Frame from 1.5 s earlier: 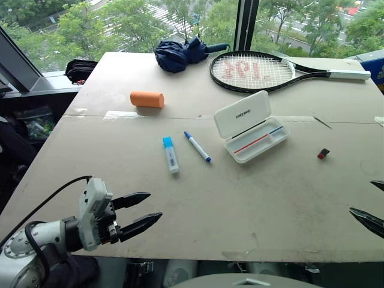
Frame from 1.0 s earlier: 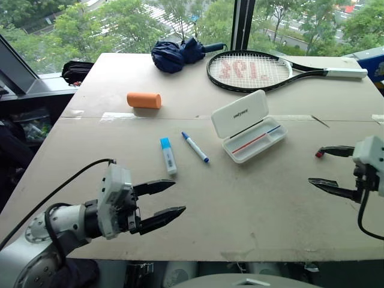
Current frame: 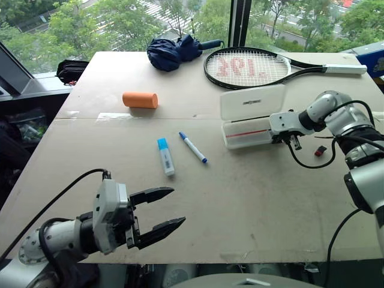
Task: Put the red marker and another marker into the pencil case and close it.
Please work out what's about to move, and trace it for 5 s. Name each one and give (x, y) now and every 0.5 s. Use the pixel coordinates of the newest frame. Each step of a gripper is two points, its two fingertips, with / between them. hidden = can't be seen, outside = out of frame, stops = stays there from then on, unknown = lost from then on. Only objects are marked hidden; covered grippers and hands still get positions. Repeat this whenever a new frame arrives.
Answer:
white pencil case: (253, 117) (250, 126) (248, 136) (246, 143) (251, 144) stops
white marker with dark blue cap: (193, 148) (193, 148) (193, 148) (193, 148) (199, 146) (197, 146) (199, 146) (194, 149) (196, 143) (240, 147) (248, 147)
small red and black piece: (320, 151) hidden hidden hidden hidden (324, 154) hidden hidden (328, 157) stops
left gripper: (175, 190)/(186, 218) (173, 187)/(185, 215) (172, 185)/(184, 212) (169, 183)/(182, 209) (153, 149)/(176, 153) (172, 138)/(193, 142) (185, 142)/(207, 140) (189, 147)/(199, 146) (201, 136)/(204, 138) (248, 141)/(252, 146) (256, 144)/(259, 150)
right gripper: (270, 134)/(272, 142) (267, 146)/(268, 154) (264, 158)/(265, 166) (261, 164)/(261, 183) (274, 149)/(269, 182) (283, 147)/(274, 185) (286, 151)/(278, 191) (290, 152)/(280, 191) (301, 158)/(288, 197) (329, 173)/(309, 205) (352, 181)/(328, 212)

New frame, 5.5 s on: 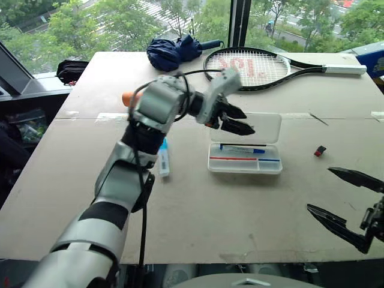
white pencil case: (245, 143) (258, 144) (257, 145) (256, 145) (256, 144) (253, 144) (252, 144) (251, 144) (252, 144) (251, 144) (244, 143)
white marker with dark blue cap: (242, 149) (254, 150) (254, 150) (253, 150) (253, 150) (250, 150) (249, 150) (247, 151) (249, 151) (247, 150) (241, 150)
light blue highlighter: (163, 158) (175, 152) (176, 153) (176, 154) (213, 153) (235, 156) (240, 161) (238, 165) (239, 165) (238, 165) (232, 164)
small red and black piece: (320, 151) (334, 158) hidden hidden (331, 157) (329, 156) (327, 155) (326, 154) (327, 155) (316, 157) (286, 161)
left gripper: (247, 117)/(255, 132) (161, 148)/(181, 151) (167, 153)/(182, 152) (171, 153)/(184, 153) (213, 146)/(221, 154) (238, 149)/(241, 160) (245, 147)/(247, 163) (233, 147)/(234, 172) (210, 160)/(212, 192) (205, 166)/(210, 198) (202, 170)/(207, 202)
right gripper: (328, 169)/(307, 205) (295, 147)/(286, 186) (302, 153)/(295, 192) (302, 155)/(294, 195) (308, 166)/(298, 205) (318, 175)/(302, 213) (324, 175)/(303, 210) (326, 162)/(308, 183) (326, 150)/(315, 154) (315, 152)/(304, 157) (280, 158)/(280, 165)

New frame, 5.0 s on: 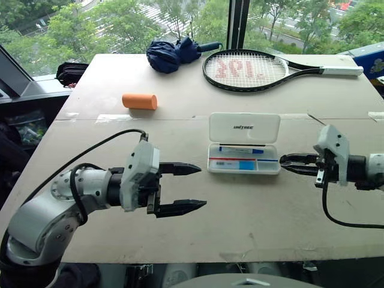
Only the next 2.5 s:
white pencil case: (244, 143) (248, 144) (248, 143) (248, 143) (245, 158) (252, 160)
small red and black piece: (286, 161) (276, 166) (273, 166) (273, 166) hidden hidden
left gripper: (202, 170)/(207, 202) (196, 174)/(203, 207) (192, 174)/(201, 206) (188, 173)/(200, 203) (190, 174)/(202, 203) (177, 180)/(188, 206)
right gripper: (280, 158)/(280, 165) (269, 164)/(270, 170) (270, 143)/(272, 152) (274, 112)/(276, 116) (253, 155)/(254, 158) (298, 167)/(293, 184)

